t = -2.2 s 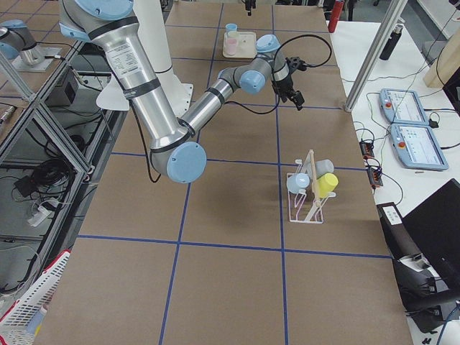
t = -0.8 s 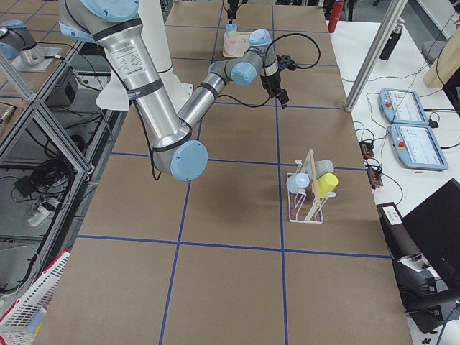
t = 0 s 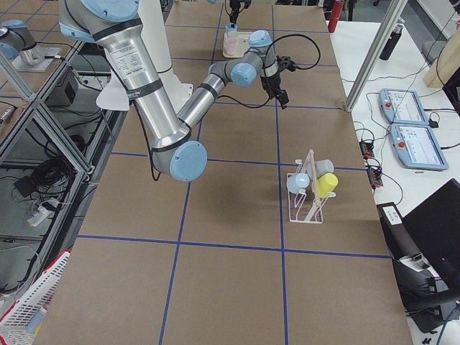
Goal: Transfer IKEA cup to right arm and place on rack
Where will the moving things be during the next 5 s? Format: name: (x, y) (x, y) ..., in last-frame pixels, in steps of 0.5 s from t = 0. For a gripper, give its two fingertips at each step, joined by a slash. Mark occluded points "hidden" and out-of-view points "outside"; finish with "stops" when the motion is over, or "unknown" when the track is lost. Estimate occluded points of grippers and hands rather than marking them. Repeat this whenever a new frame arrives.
light blue cup: (231, 30) (240, 27) (248, 24) (257, 21) (261, 16) (265, 12) (269, 7) (267, 8) (264, 11) (261, 15) (260, 15)
robot's left gripper: (234, 25)/(233, 28) (233, 27)/(233, 28) (240, 22)/(240, 22) (257, 18)/(257, 18) (269, 18)/(269, 18) (271, 13)/(271, 13) (267, 6)/(267, 6) (265, 4)/(265, 4) (262, 9)/(262, 9) (258, 12)/(258, 12) (257, 14)/(257, 14)
robot's right gripper: (272, 99)/(284, 108) (272, 99)/(284, 108) (272, 97)/(284, 106) (273, 89)/(285, 98) (275, 71)/(288, 80) (278, 53)/(291, 60) (269, 44)/(283, 49) (259, 40)/(273, 43) (255, 33)/(269, 36) (254, 31)/(268, 33) (252, 28)/(267, 30)

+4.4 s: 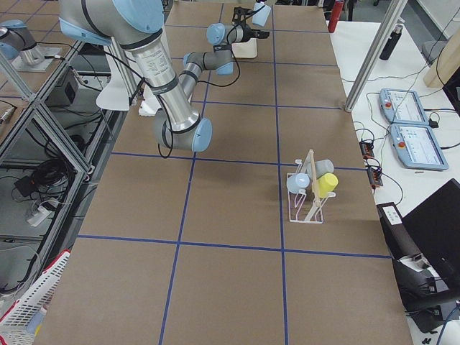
light blue cup: (261, 14) (260, 15) (260, 16) (259, 17) (259, 17) (259, 17) (259, 17) (259, 17) (259, 18) (259, 18) (263, 26)
robot's left gripper: (258, 12)/(259, 12) (257, 14)/(258, 14) (257, 16)/(257, 16) (257, 16)/(257, 16) (256, 17)/(256, 17) (256, 17)/(256, 17) (256, 17)/(256, 17) (256, 17)/(256, 17) (256, 17)/(256, 17) (255, 17)/(259, 15) (263, 7)/(271, 3)

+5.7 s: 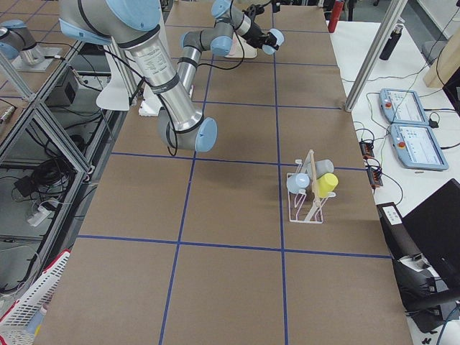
light blue cup: (272, 42) (280, 74) (287, 107) (299, 142) (308, 174) (308, 187) (307, 190) stops
robot's right gripper: (267, 50)/(277, 49) (276, 78)/(289, 75) (284, 116)/(298, 109) (295, 155)/(311, 146) (304, 184)/(319, 176) (306, 197)/(320, 189) (306, 195)/(320, 188) (303, 192)/(317, 185) (303, 193)/(316, 186) (303, 194)/(316, 187) (305, 198)/(318, 190)

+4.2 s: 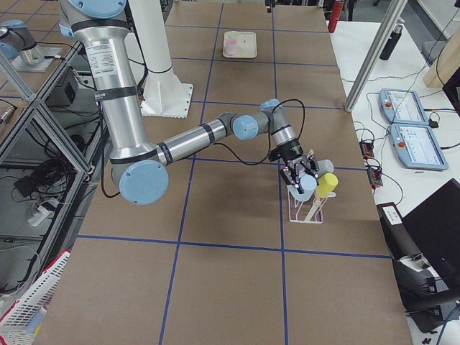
light blue cup: (305, 188) (305, 189) (306, 191) (306, 193) (305, 195) (304, 196) (294, 199) (283, 201) (264, 203) (244, 205) (225, 207)
robot's right gripper: (303, 193)/(316, 186) (304, 195)/(317, 188) (305, 198)/(318, 190) (304, 198)/(318, 189) (303, 197)/(318, 187) (303, 196)/(319, 186) (304, 192)/(320, 182) (305, 191)/(321, 181) (306, 191)/(321, 181) (306, 190)/(321, 179) (306, 182)/(321, 171)

